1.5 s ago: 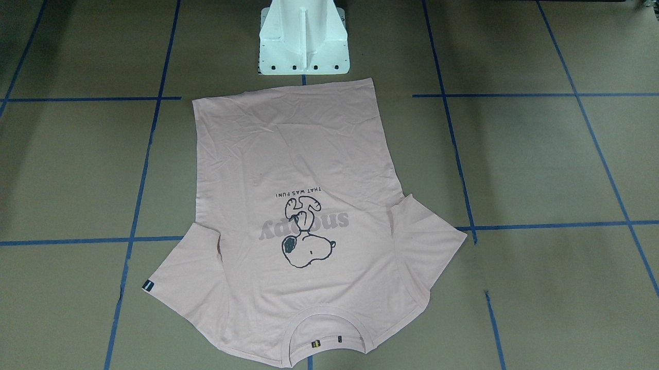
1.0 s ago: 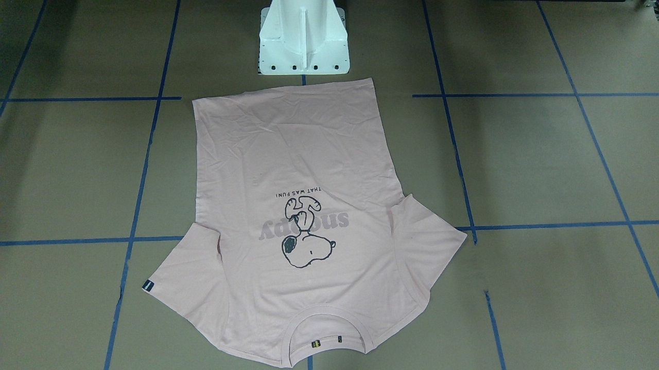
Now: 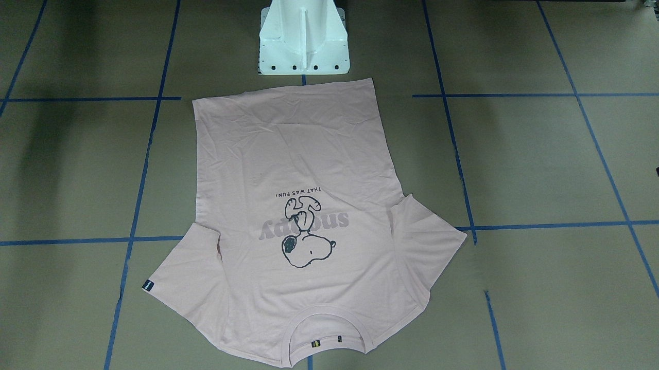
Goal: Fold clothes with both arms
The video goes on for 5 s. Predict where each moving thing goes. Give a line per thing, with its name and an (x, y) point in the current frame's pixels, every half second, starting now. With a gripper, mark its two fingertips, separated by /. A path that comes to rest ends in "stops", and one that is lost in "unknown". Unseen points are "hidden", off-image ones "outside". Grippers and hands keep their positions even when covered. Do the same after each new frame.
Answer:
robot's left gripper: outside/(638, 187) outside/(611, 217) (647, 240)/(598, 225) stops
robot's right gripper: outside (119, 280)/(72, 292) (156, 282)/(112, 293) (165, 286)/(122, 295) (161, 287)/(122, 296) (163, 287)/(128, 295) (158, 290)/(140, 294) (155, 292)/(154, 293) (186, 279)/(185, 280) (250, 269)/(249, 269) (286, 279)/(278, 281)

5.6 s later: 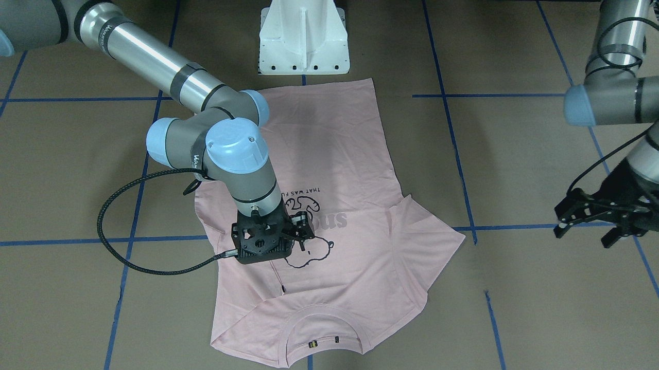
robot's left gripper: (609, 245)/(563, 235) (512, 241)/(475, 241) (473, 232)/(440, 237) (471, 232)/(440, 238) (466, 235)/(443, 239) (449, 240)/(448, 240) (427, 238)/(427, 238) (373, 257)/(373, 257) (357, 263)/(356, 263) (358, 258)/(343, 262) (373, 222)/(338, 227)
robot's right gripper: (305, 253)/(264, 260) (242, 225)/(196, 227) (195, 224)/(148, 226) (193, 224)/(145, 227) (192, 225)/(145, 227) (192, 226)/(145, 228) (190, 226)/(143, 228) (188, 226)/(142, 228) (188, 227)/(141, 229) (190, 226)/(145, 228) (200, 211)/(156, 212)

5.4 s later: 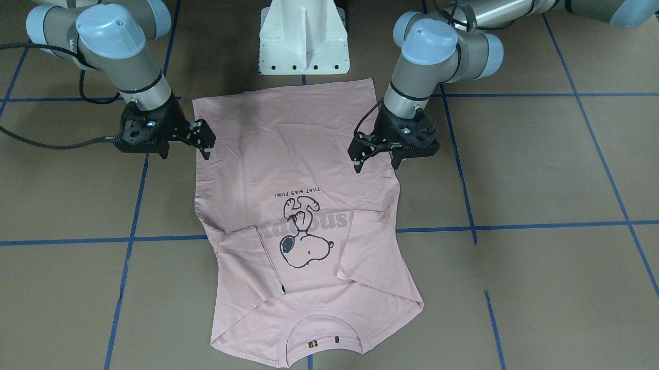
robot's left gripper: (391, 171)/(357, 174) (406, 138)/(372, 139) (406, 135)/(373, 136) (406, 135)/(373, 136) (406, 136)/(373, 136) (406, 136)/(373, 136) (406, 135)/(373, 136) (406, 135)/(373, 136) (401, 115)/(370, 118) (389, 85)/(361, 91) (384, 78)/(358, 85)
robot's right gripper: (209, 161)/(169, 161) (216, 117)/(183, 117) (206, 107)/(174, 106) (211, 103)/(179, 103) (218, 104)/(186, 104) (216, 106)/(186, 106) (208, 106)/(197, 106) (201, 107)/(200, 107) stops

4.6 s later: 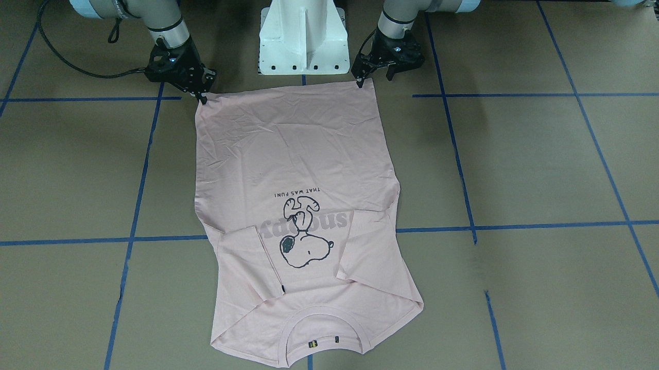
pink Snoopy T-shirt: (302, 221) (302, 221) (302, 221) (302, 221) (302, 221) (302, 219) (303, 216) (303, 205) (302, 164) (300, 160) (299, 167)
robot's left gripper: (387, 81)/(360, 88) (383, 80)/(357, 87) (381, 83)/(356, 90) (380, 83)/(358, 89) (377, 84)/(360, 89) (369, 87)/(367, 87) (369, 82)/(368, 82) (378, 61)/(378, 61) (378, 31)/(377, 31) (378, 27)/(377, 27) (379, 50)/(379, 50)
robot's right gripper: (205, 106)/(204, 106) (205, 106)/(204, 106) (205, 106)/(204, 106) (205, 105)/(204, 105) (204, 106)/(203, 106) (204, 105)/(203, 105) (203, 102)/(202, 102) (205, 84)/(204, 84) (208, 43)/(207, 43) (199, 26)/(198, 26) (203, 67)/(202, 67)

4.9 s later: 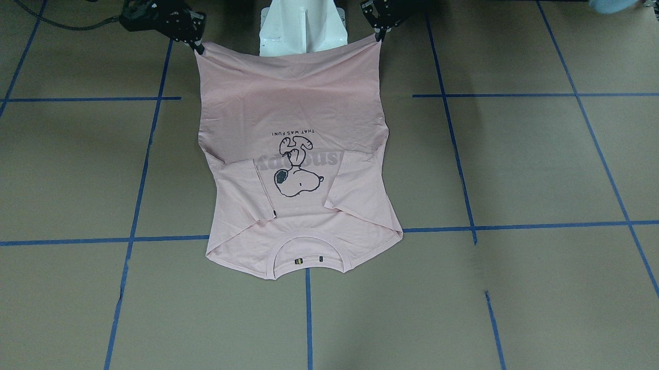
pink Snoopy T-shirt: (299, 162) (299, 181) (300, 197) (301, 204) stops
robot's left gripper: (378, 41)/(378, 41) (393, 90)/(392, 90) (403, 153)/(402, 153) (417, 196)/(416, 196) (423, 219)/(422, 219) (419, 228)/(418, 228) (415, 228)/(414, 228) (425, 222)/(400, 227) (424, 207)/(387, 213) (421, 201)/(384, 207) (419, 200)/(382, 206)
robot's right gripper: (202, 54)/(201, 54) (195, 118)/(194, 119) (205, 187)/(204, 187) (204, 246)/(203, 246) (202, 266)/(201, 266) (203, 269)/(202, 269) (212, 266)/(204, 266) (227, 251)/(188, 254) (206, 194)/(167, 194) (217, 171)/(182, 170) (218, 169)/(183, 168)

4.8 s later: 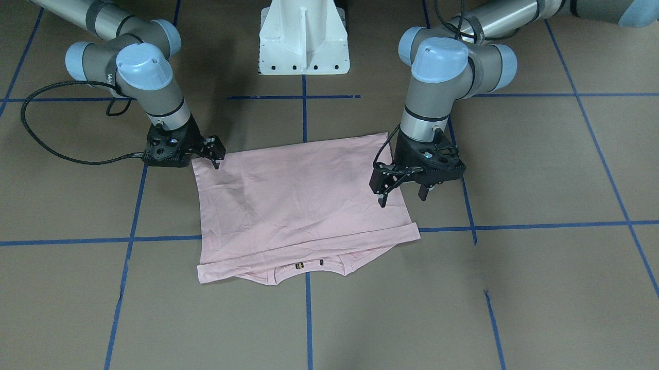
pink Snoopy T-shirt: (301, 207) (301, 207) (301, 207) (296, 200) (280, 178) (263, 156) (256, 146) stops
robot's left gripper: (420, 200)/(383, 206) (419, 200)/(382, 205) (419, 199)/(382, 205) (419, 198)/(382, 204) (420, 189)/(382, 195) (418, 186)/(380, 192) (396, 169)/(359, 172) (373, 128)/(344, 138) (368, 122)/(342, 134) (372, 126)/(350, 138) (366, 132)/(357, 137)
robot's right gripper: (218, 170)/(182, 169) (219, 168)/(185, 167) (217, 167)/(191, 167) (200, 163)/(199, 163) (195, 117)/(194, 117) (216, 62)/(214, 62) (239, 56)/(213, 59) (239, 79)/(206, 82) (231, 91)/(198, 92) stops

